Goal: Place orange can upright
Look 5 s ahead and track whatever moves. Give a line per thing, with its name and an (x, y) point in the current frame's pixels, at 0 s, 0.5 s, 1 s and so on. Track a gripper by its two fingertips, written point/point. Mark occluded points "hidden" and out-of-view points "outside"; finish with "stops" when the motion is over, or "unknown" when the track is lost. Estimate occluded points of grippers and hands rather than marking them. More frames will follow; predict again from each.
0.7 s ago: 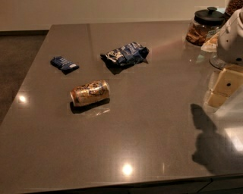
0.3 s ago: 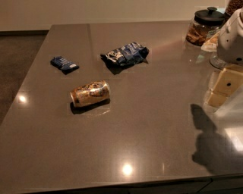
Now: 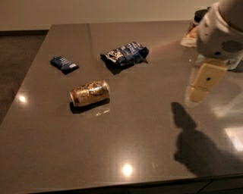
orange can: (90, 94) (90, 94) (90, 94) (90, 94) (90, 94) (90, 94) (90, 94) (91, 94) (93, 90) (95, 82) (95, 76)
robot gripper: (191, 105)/(183, 44) (161, 104)/(150, 45) (132, 105)/(121, 51) (108, 108)/(99, 59) (94, 113)/(87, 66) (88, 120)/(82, 75) (86, 124)/(79, 80) (82, 120)/(78, 85) (81, 111)/(78, 84) (81, 101)/(78, 76) (78, 90)/(77, 67)

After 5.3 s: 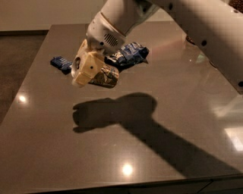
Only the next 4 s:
orange can: (95, 72) (95, 78) (96, 84) (97, 88) (99, 89) (101, 90) (102, 89) (103, 87) (104, 85)
robot gripper: (76, 84)/(76, 62) (75, 85)/(76, 63) (75, 86)/(78, 66) (75, 85)/(80, 68) (78, 82)/(84, 69) (82, 80)/(89, 69) (85, 79)/(92, 69) (87, 78)/(95, 67) (88, 77)/(99, 65)

